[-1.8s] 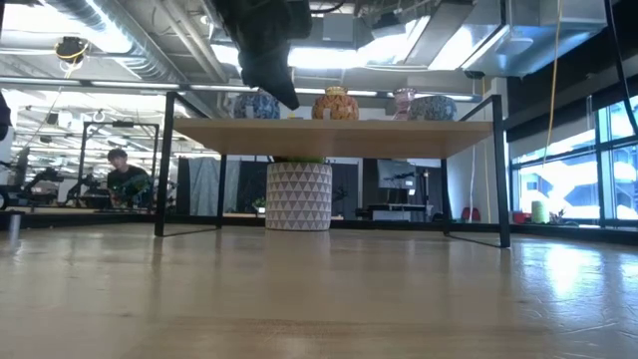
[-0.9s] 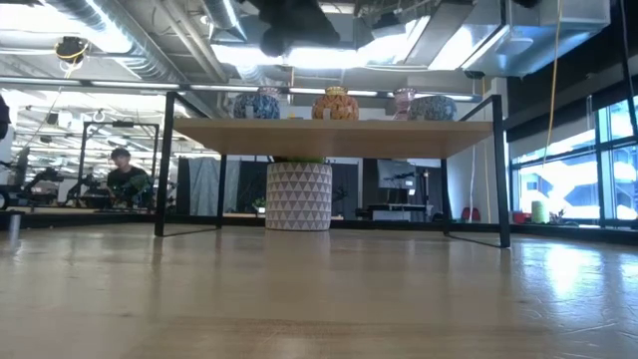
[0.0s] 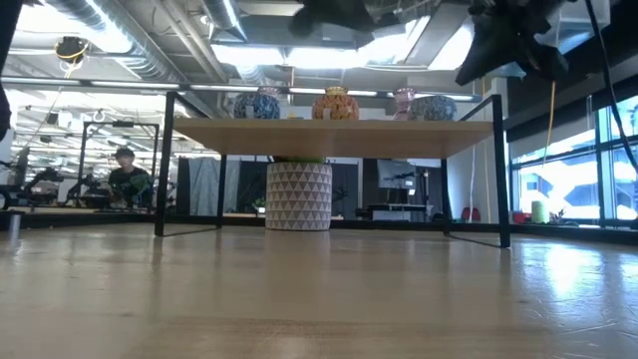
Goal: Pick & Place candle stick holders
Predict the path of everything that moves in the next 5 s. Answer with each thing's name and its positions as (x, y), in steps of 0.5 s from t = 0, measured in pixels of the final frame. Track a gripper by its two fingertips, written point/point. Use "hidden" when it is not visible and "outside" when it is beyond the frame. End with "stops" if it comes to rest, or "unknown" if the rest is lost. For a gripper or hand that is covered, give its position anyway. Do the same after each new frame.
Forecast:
robot's left gripper: (372, 26)/(372, 26) outside outside outside outside outside outside outside outside outside outside
robot's right gripper: (457, 84)/(457, 84) (466, 84)/(466, 84) (453, 94)/(453, 94) (455, 98)/(455, 98) (457, 102)/(457, 102) (455, 104)/(455, 104) (451, 103)/(451, 103) (455, 105)/(455, 105) (452, 112)/(452, 112) (434, 62)/(434, 62) outside

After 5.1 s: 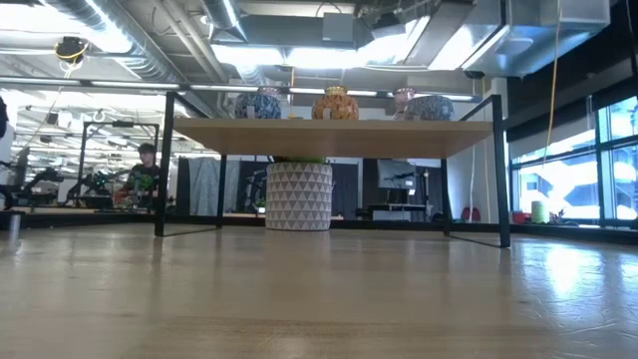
robot's right gripper: outside outside outside outside outside (527, 68)/(527, 68) (509, 87)/(509, 87) (500, 95)/(500, 95) stops

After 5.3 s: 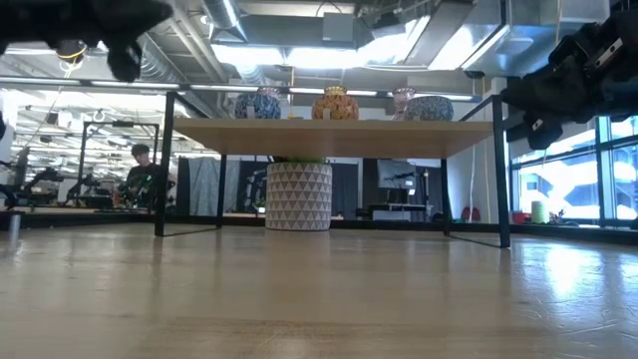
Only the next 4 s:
robot's left gripper: (174, 4)/(174, 4) (165, 81)/(165, 81) (167, 101)/(167, 101) (166, 110)/(166, 110) stops

